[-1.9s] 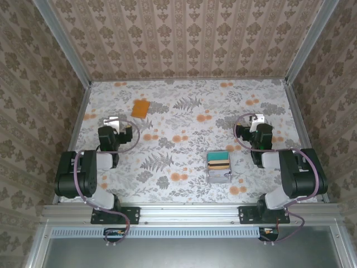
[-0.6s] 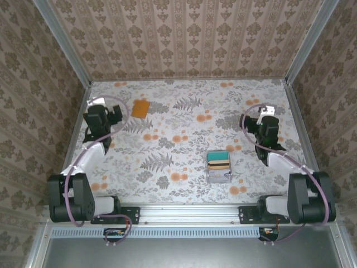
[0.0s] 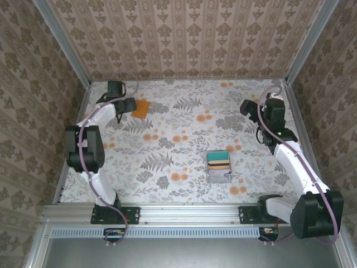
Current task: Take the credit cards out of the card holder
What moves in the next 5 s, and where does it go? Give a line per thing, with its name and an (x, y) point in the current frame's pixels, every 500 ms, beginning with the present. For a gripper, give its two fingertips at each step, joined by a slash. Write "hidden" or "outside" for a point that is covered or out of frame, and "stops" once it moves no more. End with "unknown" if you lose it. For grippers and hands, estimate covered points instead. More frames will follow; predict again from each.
orange card holder: (141, 109) (141, 110) (145, 115) (163, 136) (174, 146) (178, 150) (178, 150) (174, 144) stops
robot's left gripper: (118, 108)/(131, 105) (130, 106)/(143, 105) (136, 113)/(144, 111) (158, 138)/(166, 137) (169, 146)/(179, 146) (172, 146)/(180, 148) (173, 148)/(177, 149) (172, 145)/(172, 145) (168, 140)/(168, 140) (170, 142)/(170, 142) (166, 141)/(166, 141)
robot's right gripper: (247, 103)/(265, 112) (236, 110)/(256, 116) (236, 109)/(256, 115) (231, 112)/(250, 117) (223, 115)/(243, 118) (223, 117)/(242, 120) (223, 117)/(243, 120) (213, 119)/(233, 120) (191, 123)/(200, 123) (177, 138)/(177, 138) (179, 143)/(180, 143)

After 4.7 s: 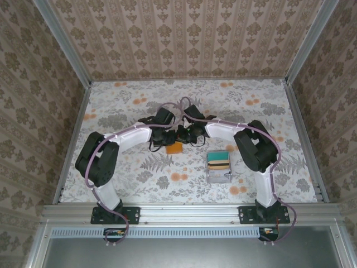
robot's left gripper: (170, 142)/(170, 142) (163, 137)/(163, 137) (167, 143)/(167, 143) (166, 142)/(166, 141) (162, 129)/(162, 129) (164, 141)/(168, 140) (164, 144)/(170, 143) (166, 142)/(170, 142) (169, 141)/(169, 141) (166, 139)/(166, 139) (165, 134)/(165, 134)

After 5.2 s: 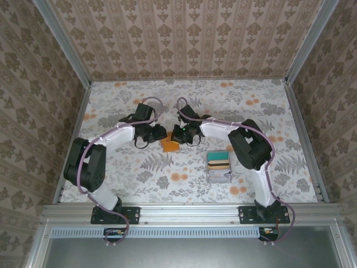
robot's left gripper: (161, 138)/(165, 136) (163, 141)/(171, 141) (163, 141)/(170, 140) (163, 141)/(168, 141) (167, 141)/(168, 141) (169, 138)/(169, 138) (169, 137)/(169, 137) (169, 137)/(169, 137) (158, 140)/(158, 140) (155, 139)/(155, 139) (157, 133)/(157, 133)
robot's right gripper: (172, 141)/(173, 141) (182, 137)/(185, 138) (184, 138)/(188, 139) (184, 137)/(187, 139) (184, 137)/(187, 139) (184, 138)/(187, 139) (178, 135)/(178, 135) (173, 136)/(173, 137) (173, 138)/(173, 138) (170, 135)/(176, 137) (167, 134)/(177, 137)

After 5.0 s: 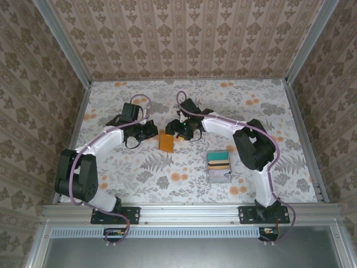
orange card holder: (166, 142) (164, 143) (163, 143) (160, 144) (155, 145) (152, 146) (152, 146) (156, 146) (159, 143) (161, 143) (162, 144)
robot's left gripper: (157, 133)/(157, 133) (159, 128)/(159, 128) (158, 128)/(158, 128) (151, 137)/(152, 137) (137, 138)/(137, 138) (133, 140)/(133, 140) (133, 143)/(134, 143) (134, 141)/(134, 141) (134, 145)/(134, 145) (127, 143)/(137, 138) (145, 139)/(159, 136)
robot's right gripper: (167, 134)/(177, 137) (163, 134)/(173, 138) (167, 138)/(173, 141) (171, 142)/(176, 144) (169, 143)/(174, 145) (161, 146)/(165, 148) (159, 147)/(159, 147) (170, 137)/(170, 137) (173, 136)/(174, 136) (171, 143)/(174, 144) (170, 143)/(174, 144)

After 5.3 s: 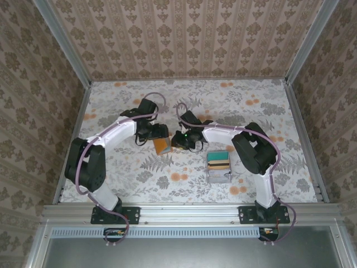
orange card holder: (162, 144) (163, 144) (161, 143) (165, 143) (158, 143) (156, 143) stops
robot's left gripper: (150, 138)/(165, 136) (157, 142)/(171, 142) (160, 144)/(163, 144) (157, 141)/(157, 141) (147, 147)/(147, 147) (147, 147)/(147, 147) (147, 148)/(147, 148) (147, 148)/(147, 148) (142, 152)/(152, 148) (136, 148)/(147, 143) (138, 146)/(148, 141)
robot's right gripper: (173, 145)/(177, 146) (181, 142)/(185, 143) (181, 142)/(185, 143) (177, 140)/(182, 142) (172, 139)/(176, 141) (165, 138)/(170, 140) (162, 135)/(167, 137) (162, 138)/(164, 138) (165, 139)/(165, 139) (169, 140)/(169, 140) (165, 138)/(165, 138)

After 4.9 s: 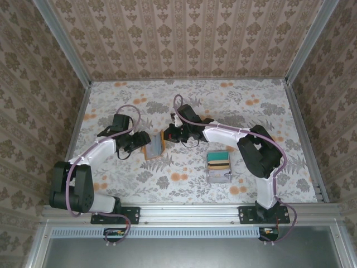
orange card holder: (154, 145) (159, 146) (162, 141) (162, 146) (166, 147) (161, 148) stops
robot's left gripper: (138, 146)/(148, 141) (141, 144)/(150, 140) (149, 145)/(152, 144) (149, 145)/(152, 144) (149, 145)/(154, 142) (152, 145)/(156, 143) (151, 145)/(155, 143) (154, 145)/(157, 143) (151, 146)/(155, 144) (149, 148)/(152, 146) (145, 149)/(149, 148)
robot's right gripper: (164, 138)/(164, 138) (169, 138)/(169, 139) (170, 132)/(170, 132) (172, 138)/(172, 138) (179, 140)/(185, 142) (171, 135)/(177, 135) (163, 134)/(167, 133) (172, 144)/(174, 144) (174, 147)/(176, 147) stops

